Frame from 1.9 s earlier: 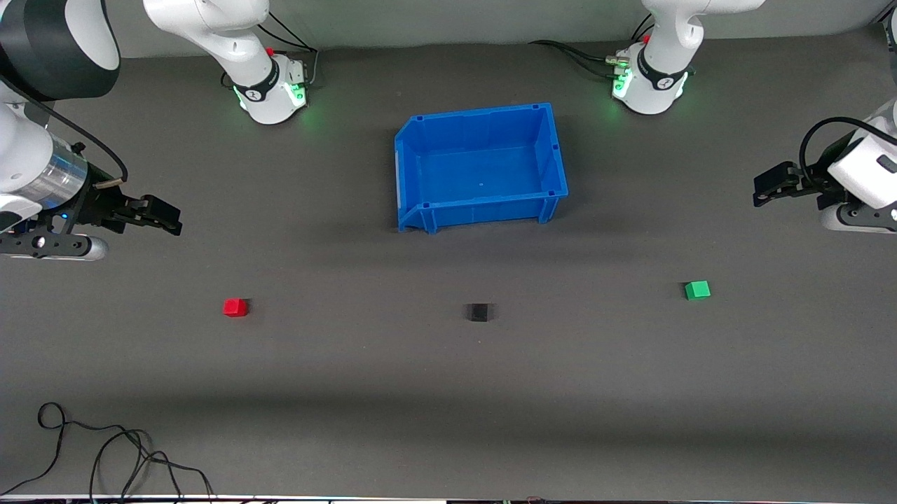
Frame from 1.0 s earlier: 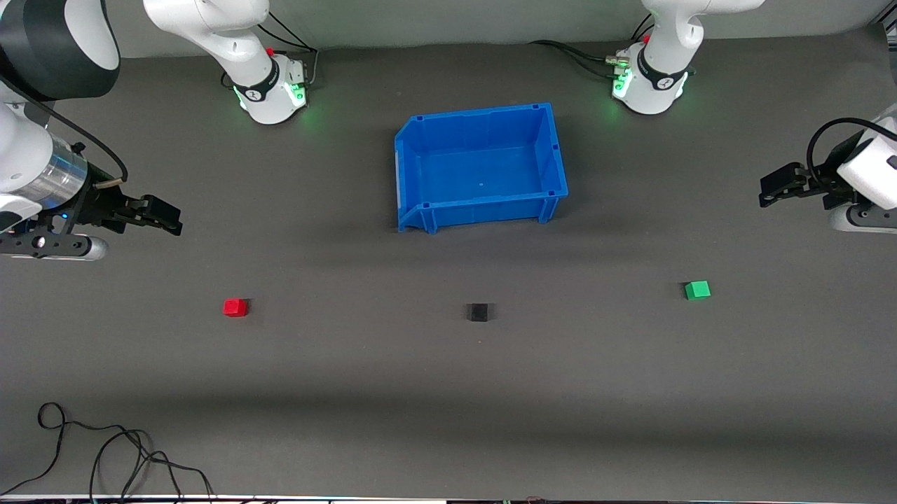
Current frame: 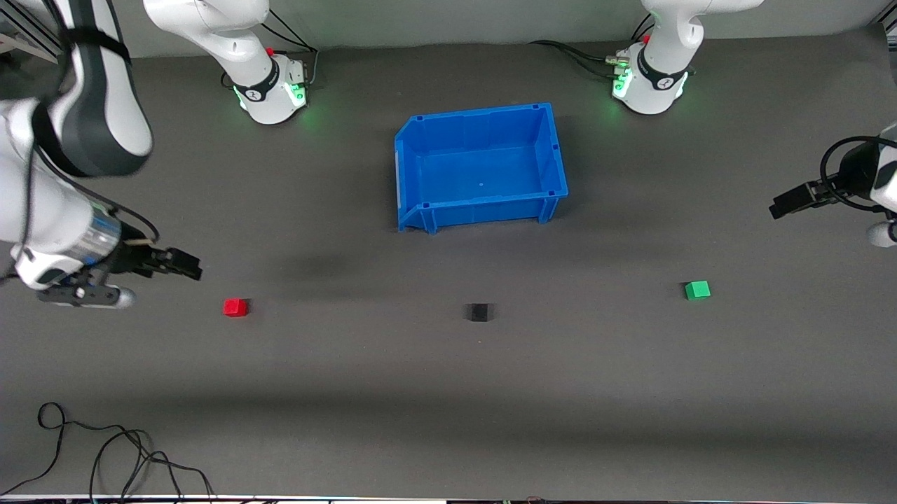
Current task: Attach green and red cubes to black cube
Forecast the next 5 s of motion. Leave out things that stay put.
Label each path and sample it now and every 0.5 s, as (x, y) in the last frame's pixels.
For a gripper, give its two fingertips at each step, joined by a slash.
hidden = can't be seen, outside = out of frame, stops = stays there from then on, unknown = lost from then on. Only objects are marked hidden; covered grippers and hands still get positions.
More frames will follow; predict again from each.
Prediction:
red cube: (235, 307) (235, 307) (235, 307) (235, 307) (235, 307) (235, 307) (235, 307) (235, 307) (242, 307) (249, 309) (295, 315)
green cube: (697, 290) (697, 290) (697, 290) (697, 290) (697, 290) (697, 290) (697, 290) (697, 290) (701, 293) (683, 306) (637, 312)
robot's left gripper: (775, 213)/(827, 198) (782, 243)/(798, 197) (776, 290)/(770, 242) (742, 315)/(727, 274) (718, 326)/(703, 289) (710, 320)/(697, 283) (708, 313)/(697, 276) (701, 303)/(694, 278) (706, 299)/(701, 285) (687, 315)/(684, 300) (636, 321)/(635, 306)
robot's right gripper: (155, 274)/(199, 276) (182, 301)/(221, 302) (201, 319)/(237, 321) (210, 319)/(245, 321) (218, 317)/(247, 319) (227, 317)/(250, 318) (228, 316)/(249, 318) (232, 317)/(246, 317) (239, 317)/(252, 319) (243, 316)/(255, 320) (289, 316)/(297, 327)

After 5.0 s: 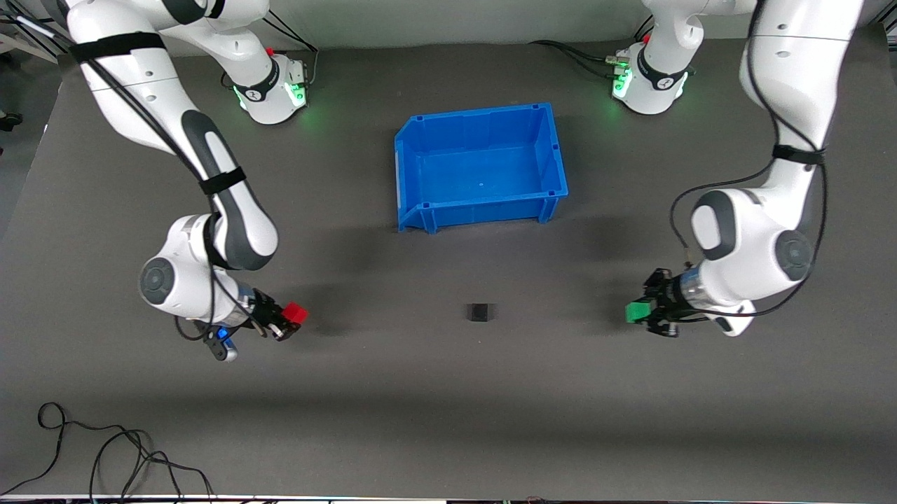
red cube: (294, 315) (329, 317) (360, 315) (390, 310) (420, 306) (441, 301) (456, 296) (459, 300) (458, 305) stops
green cube: (638, 312) (591, 310) (561, 310) (537, 310) (512, 311) (501, 311) (494, 312) stops
robot's left gripper: (638, 321)/(636, 306) (587, 321)/(588, 305) (545, 317)/(546, 303) (520, 317)/(521, 302) (505, 316)/(506, 302) (502, 324)/(501, 309) (493, 320)/(492, 306) stops
robot's right gripper: (288, 316)/(296, 327) (320, 316)/(323, 331) (368, 316)/(369, 331) (395, 311)/(394, 327) (419, 302)/(417, 318) (427, 300)/(424, 315) (450, 290)/(446, 304) (454, 296)/(450, 310) (453, 298)/(449, 312) stops

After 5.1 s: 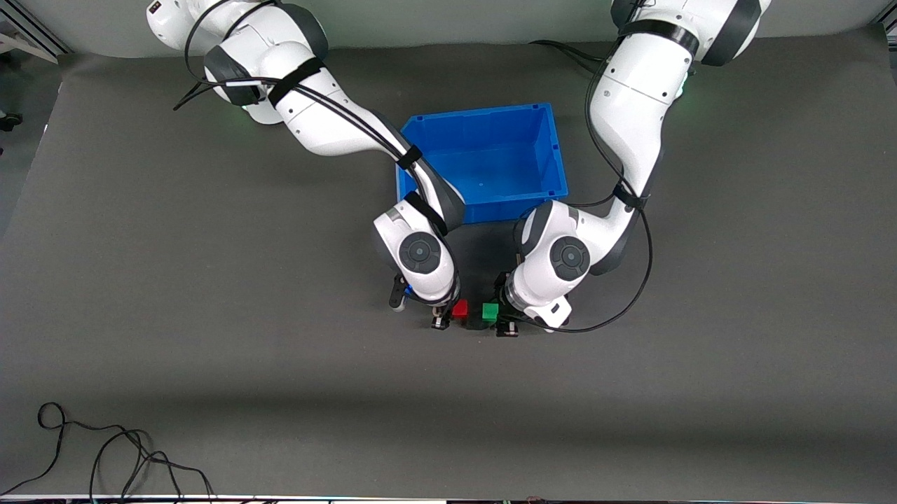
robot's left gripper: (492, 327)/(491, 304) (557, 350)/(559, 310) (659, 324)/(679, 285) (739, 266)/(779, 240) (779, 220)/(835, 213) (776, 193)/(836, 192) (762, 193)/(822, 194) (762, 192)/(821, 194) (763, 185)/(824, 185) stops
robot's right gripper: (453, 303)/(449, 317) (454, 302)/(451, 317) (455, 302)/(451, 318) (458, 297)/(452, 333) (425, 290)/(427, 332) (334, 249)/(353, 294) (209, 215)/(247, 252) (130, 229)/(179, 245) (105, 261)/(157, 262) (113, 260)/(162, 261) (101, 242)/(150, 243)

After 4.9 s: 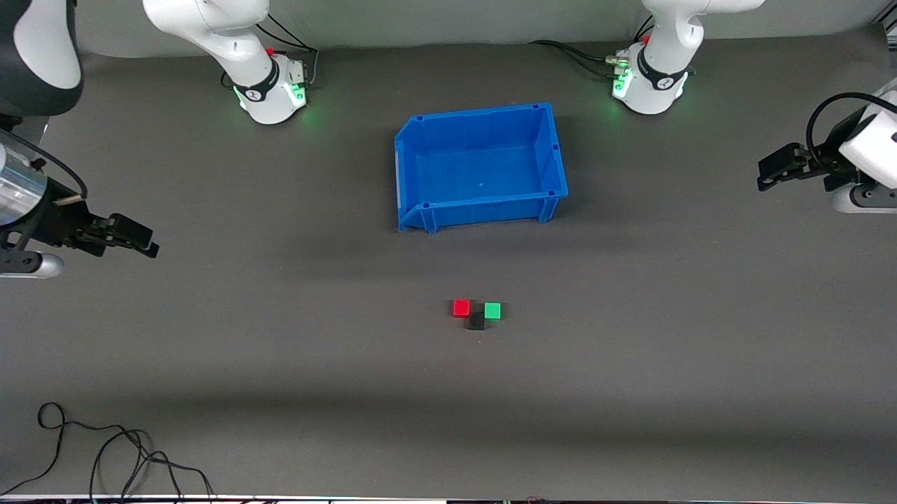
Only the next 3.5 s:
robot's right gripper: (107, 252)/(156, 253) (117, 217)/(165, 217) (119, 212)/(168, 211) (115, 209)/(167, 213) (116, 209)/(168, 213) (113, 209)/(165, 214) (118, 216)/(170, 220) (121, 216)/(172, 220)

